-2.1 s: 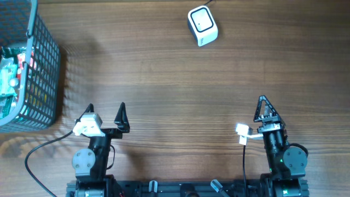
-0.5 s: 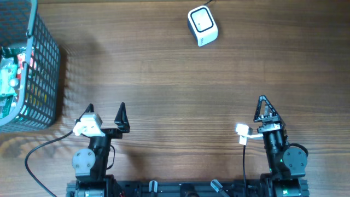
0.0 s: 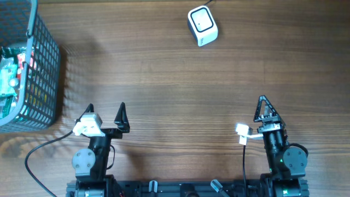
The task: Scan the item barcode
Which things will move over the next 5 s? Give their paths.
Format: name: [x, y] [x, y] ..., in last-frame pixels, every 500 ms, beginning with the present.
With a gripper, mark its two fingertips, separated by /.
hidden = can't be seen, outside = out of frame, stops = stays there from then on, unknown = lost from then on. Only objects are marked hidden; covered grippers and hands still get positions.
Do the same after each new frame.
robot's left gripper: [94, 104]/[121, 103] [94, 104]/[121, 103] [94, 104]/[121, 103] [94, 104]/[121, 103] [94, 104]/[121, 103] [85, 97]/[115, 98] [49, 57]/[89, 52] [51, 19]/[77, 12] outside outside/[11, 71] [11, 98]/[31, 81]

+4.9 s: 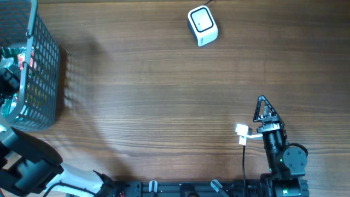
yellow oil bottle with silver cap: [26, 90] [26, 90] [26, 90] [26, 90] [27, 90] [26, 89] hidden hidden [28, 21] [131, 47] [191, 83]
robot's left gripper: [7, 97]/[29, 79] [13, 96]/[31, 81] [15, 95]/[31, 83] [19, 95]/[34, 83] [27, 90]/[34, 84] [23, 88]/[34, 79] [25, 85]/[29, 81] outside [9, 17]/[19, 15] [129, 43]/[137, 45] [199, 77]/[205, 80]

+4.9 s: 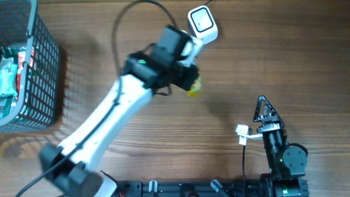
yellow oil bottle with silver cap: [191, 83] hidden hidden [219, 93] stops
robot's left gripper: [189, 71]/[195, 74] [219, 84]/[225, 86] [213, 87]/[231, 90] [216, 79]/[244, 84] [161, 22]/[198, 26] outside/[2, 4] outside/[5, 32] [11, 68]/[36, 56] [23, 73]/[46, 62] [31, 73]/[46, 66] [19, 62]/[33, 56]

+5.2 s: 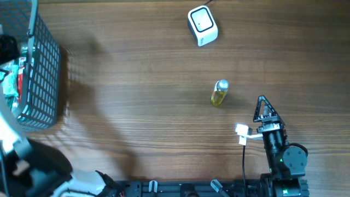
green jar topped with pink packet: hidden [19, 21] hidden hidden hidden hidden hidden [196, 95] stops
robot's left gripper: outside/[12, 40] [13, 28]/[33, 20] [137, 58]/[154, 58] [184, 86]/[199, 88] [187, 96]/[202, 97] [183, 93]/[205, 95] [186, 80]/[211, 93] [182, 80]/[202, 95] [190, 89]/[208, 104] [190, 90]/[203, 101] [191, 91]/[201, 100]

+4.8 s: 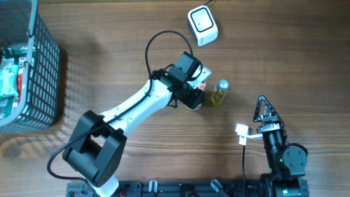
robot's left gripper: [191, 91]/[201, 100] [191, 92]/[200, 97] [187, 94]/[210, 98] [184, 90]/[211, 93] [156, 56]/[185, 50] outside outside outside/[21, 69] [15, 83]/[38, 81] [12, 78]/[32, 76] outside/[20, 77]

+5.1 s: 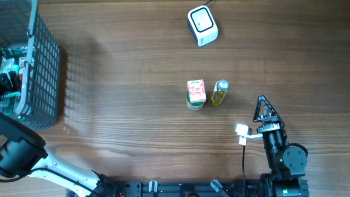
green pouch with red and white label: [15, 82] [15, 82] [16, 81] [16, 80] [15, 80] [14, 79] [11, 81] [2, 81] [15, 58] [64, 68] [113, 79]
robot's left gripper: outside/[19, 80] [0, 93]/[25, 86] [7, 92]/[31, 86] [9, 88]/[34, 83] [13, 86]/[27, 84] [20, 82]/[22, 81] [18, 81]/[20, 80] outside outside [87, 25]/[90, 25] [141, 67]/[142, 67]

